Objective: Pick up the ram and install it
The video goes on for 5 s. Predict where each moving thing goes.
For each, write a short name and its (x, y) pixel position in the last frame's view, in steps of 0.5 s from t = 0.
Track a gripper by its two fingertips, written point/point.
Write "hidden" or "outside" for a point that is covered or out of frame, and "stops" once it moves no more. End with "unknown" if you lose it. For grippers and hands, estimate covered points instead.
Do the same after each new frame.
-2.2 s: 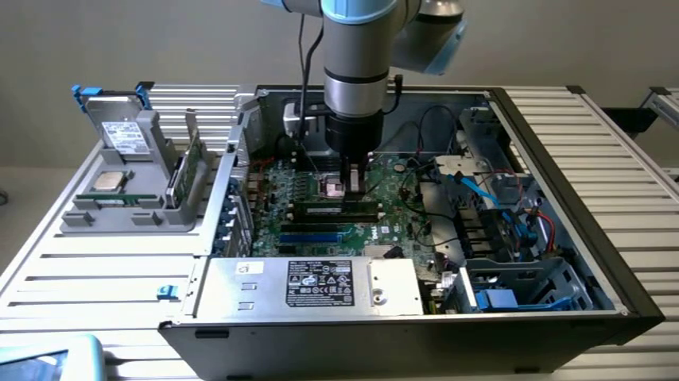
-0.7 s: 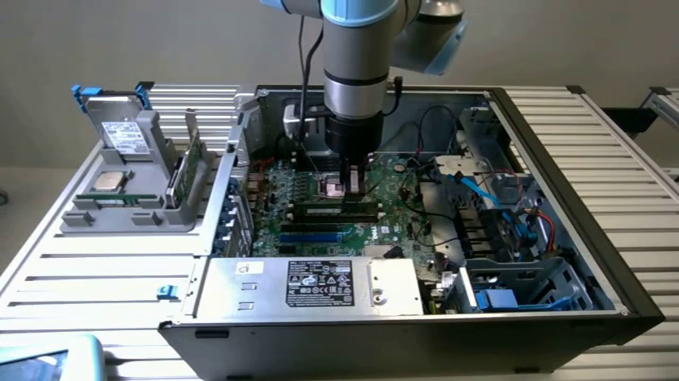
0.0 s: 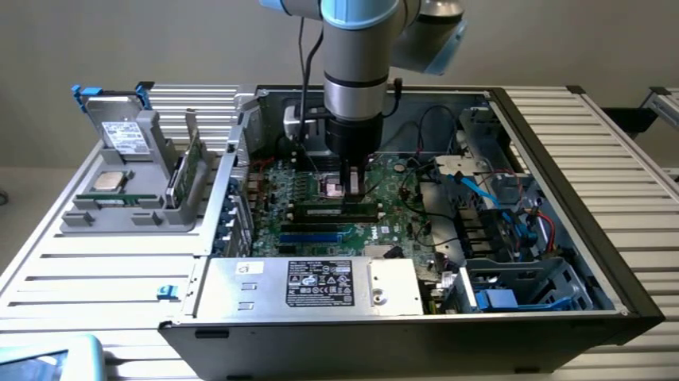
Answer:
gripper: (349, 208)/(349, 209) (349, 209)/(349, 210) (348, 209)/(349, 211) (349, 207)/(349, 212) (351, 202)/(351, 207) (356, 193)/(357, 198) (359, 188)/(360, 194) stops

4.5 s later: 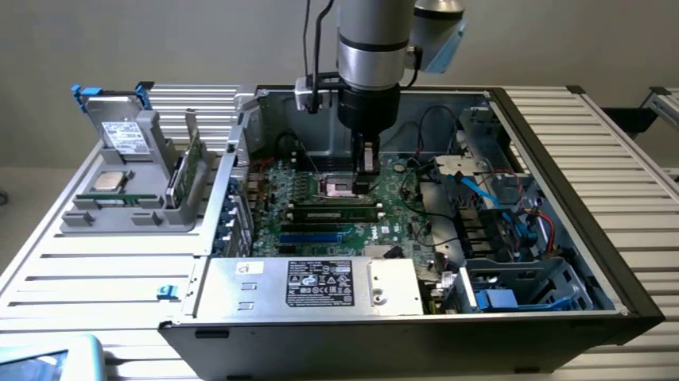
gripper: (360, 191)/(360, 191) (358, 191)/(358, 191) (358, 194)/(358, 194) (360, 197)/(360, 197) (360, 200)/(360, 200) (362, 202)/(362, 203) stops

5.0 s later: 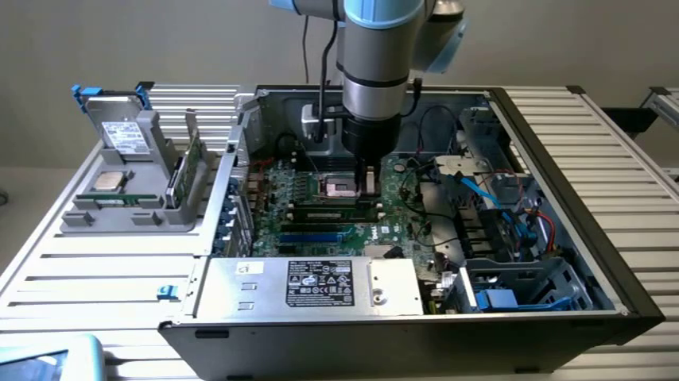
gripper: (362, 207)/(362, 208) (362, 208)/(362, 208) (360, 204)/(360, 204) (352, 202)/(352, 202) (341, 201)/(341, 202) (331, 202)/(331, 203) (329, 205)/(329, 205) (328, 207)/(328, 207) stops

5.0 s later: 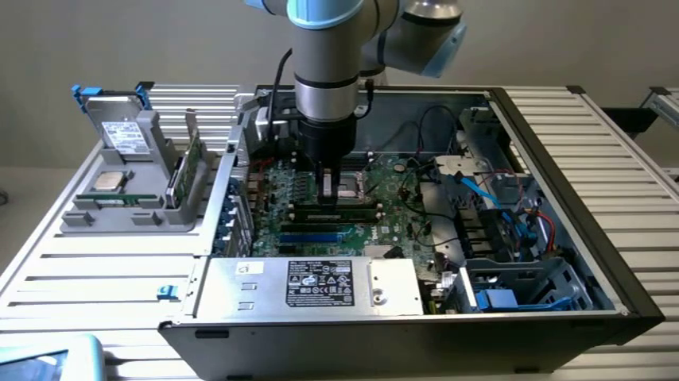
gripper: (327, 211)/(327, 212) (328, 212)/(328, 212) (328, 207)/(328, 207) (326, 206)/(326, 207) (326, 207)/(326, 207) (326, 207)/(326, 207) (326, 208)/(326, 209) (326, 211)/(326, 211) (326, 206)/(326, 206) (331, 200)/(331, 200) (339, 198)/(339, 198)

